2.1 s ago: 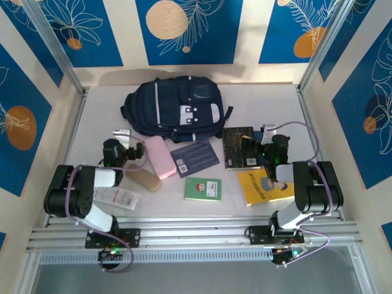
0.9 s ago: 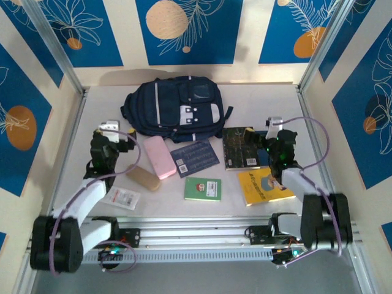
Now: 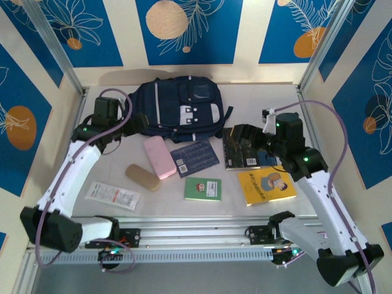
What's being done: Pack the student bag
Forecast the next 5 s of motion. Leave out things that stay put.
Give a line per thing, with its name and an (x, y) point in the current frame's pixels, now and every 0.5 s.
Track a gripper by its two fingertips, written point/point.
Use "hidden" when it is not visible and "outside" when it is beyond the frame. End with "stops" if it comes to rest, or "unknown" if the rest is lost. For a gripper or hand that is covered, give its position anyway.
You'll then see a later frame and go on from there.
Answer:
navy backpack: (175, 108) (175, 108) (175, 108) (175, 108) (176, 107) (180, 104) (185, 100) (197, 114) (203, 123) (204, 125) (205, 127)
robot's left gripper: (122, 129)/(144, 122) (129, 124)/(144, 114) (133, 104)/(146, 97) (127, 106)/(143, 98) (140, 103)/(143, 101) (144, 89)/(144, 89) (155, 88)/(155, 88) (171, 115)/(171, 115) (171, 123)/(171, 123) (170, 124)/(170, 124) (171, 126)/(171, 126)
robot's right gripper: (234, 130)/(252, 134) (211, 136)/(226, 143) (199, 131)/(213, 140) (198, 130)/(210, 140) (200, 129)/(209, 136) (207, 124)/(213, 129) (215, 105)/(224, 113) (224, 109)/(240, 117) (234, 112)/(251, 120) (252, 121)/(263, 134) (215, 156)/(223, 152)

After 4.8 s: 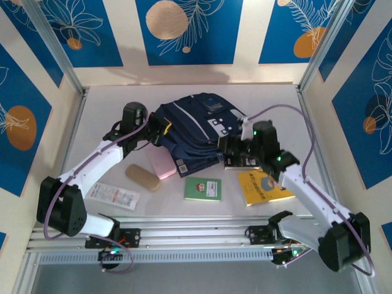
robot's left gripper: (171, 125)/(171, 125) (172, 133)/(172, 133) (173, 134)/(173, 134) (173, 132)/(173, 132) (174, 129)/(174, 129) (174, 127)/(174, 127) (174, 127)/(174, 127) (174, 127)/(174, 127) (174, 129)/(174, 129) (173, 129)/(173, 129) (174, 135)/(175, 132)
robot's right gripper: (221, 138)/(231, 137) (219, 162)/(228, 158) (222, 156)/(229, 156) (219, 162)/(226, 162) (217, 165)/(227, 161) (215, 163)/(226, 160) (215, 161)/(223, 160) (218, 162)/(219, 162) (207, 160)/(207, 160) (192, 160)/(192, 160) (192, 160)/(192, 160)

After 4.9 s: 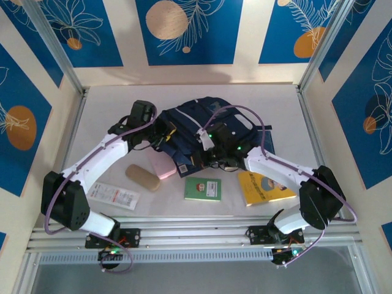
navy backpack: (206, 130) (206, 130) (206, 131) (206, 133) (205, 135) (206, 136) (206, 138) (211, 139) (215, 141) stops
robot's left gripper: (174, 133)/(175, 131) (170, 143)/(180, 135) (147, 148)/(158, 140) (157, 156)/(162, 149) (160, 150)/(160, 149) (162, 149)/(162, 148) (165, 154)/(165, 153) (172, 161)/(175, 158) (161, 161)/(172, 158) (154, 157)/(165, 154) (168, 160)/(177, 162)
robot's right gripper: (193, 160)/(193, 159) (192, 158)/(192, 158) (200, 155)/(200, 154) (199, 164)/(199, 164) (185, 168)/(186, 168) (171, 158)/(171, 158) (167, 155)/(167, 155) (173, 153)/(174, 153) (182, 164)/(182, 164) (172, 167)/(180, 167) (198, 158)/(205, 158)

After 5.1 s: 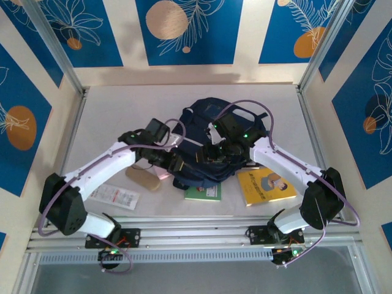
navy backpack: (217, 141) (218, 141) (218, 141) (219, 141) (220, 142) (221, 142) (226, 144) (232, 146) stops
robot's left gripper: (172, 163)/(180, 166) (173, 164)/(181, 169) (177, 165)/(177, 165) (179, 164)/(179, 164) (183, 166)/(183, 166) (182, 166)/(182, 166) (192, 168)/(192, 168) (199, 169)/(199, 169) (207, 173)/(216, 176) (205, 175)/(212, 177) (204, 174)/(204, 174)
robot's right gripper: (199, 159)/(206, 159) (200, 159)/(207, 160) (200, 163)/(207, 163) (201, 165)/(209, 165) (199, 167)/(203, 167) (205, 165)/(205, 165) (219, 165)/(219, 165) (239, 170)/(239, 170) (233, 171)/(233, 171) (230, 173)/(230, 173) (228, 176)/(228, 176)

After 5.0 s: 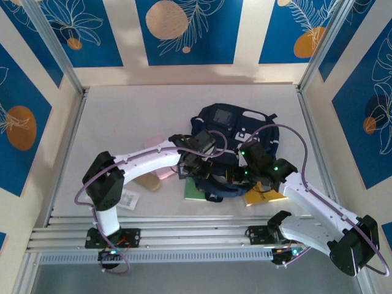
robot's left gripper: (204, 174)/(204, 174) (202, 168)/(202, 168) (195, 161)/(195, 161) (193, 164)/(201, 164) (203, 170)/(210, 168) (202, 176)/(210, 175) (207, 178)/(210, 178) (206, 177)/(214, 176) (211, 173)/(211, 173) (210, 169)/(210, 169) (208, 162)/(208, 162)
robot's right gripper: (228, 176)/(228, 176) (228, 176)/(228, 176) (234, 176)/(234, 176) (235, 177)/(235, 177) (233, 177)/(233, 177) (232, 177)/(232, 177) (231, 179)/(231, 179) (227, 179)/(227, 179) (226, 179)/(226, 179) (231, 174)/(231, 174) (241, 176)/(241, 176)

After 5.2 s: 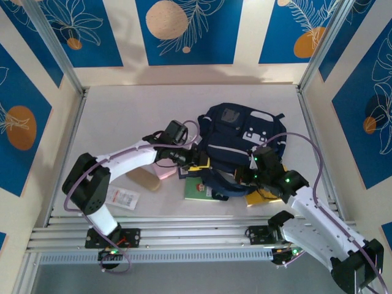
navy backpack: (241, 147) (241, 148) (241, 148) (241, 148) (241, 147) (241, 147) (242, 146) (243, 145) (244, 142) (246, 140) (247, 137)
robot's left gripper: (203, 168)/(209, 166) (204, 170)/(211, 169) (204, 174)/(212, 175) (201, 174)/(210, 176) (204, 173)/(206, 174) (202, 170)/(203, 170) (204, 165)/(204, 165) (210, 167)/(210, 167) (224, 169)/(224, 169) (233, 166)/(233, 166) (232, 167)/(232, 167)
robot's right gripper: (236, 174)/(236, 174) (232, 174)/(232, 174) (231, 174)/(232, 174) (230, 173)/(230, 173) (227, 175)/(227, 175) (226, 180)/(226, 180) (226, 178)/(226, 178) (237, 171)/(237, 171) (243, 164)/(254, 173) (242, 166)/(248, 185) (245, 169)/(246, 172)

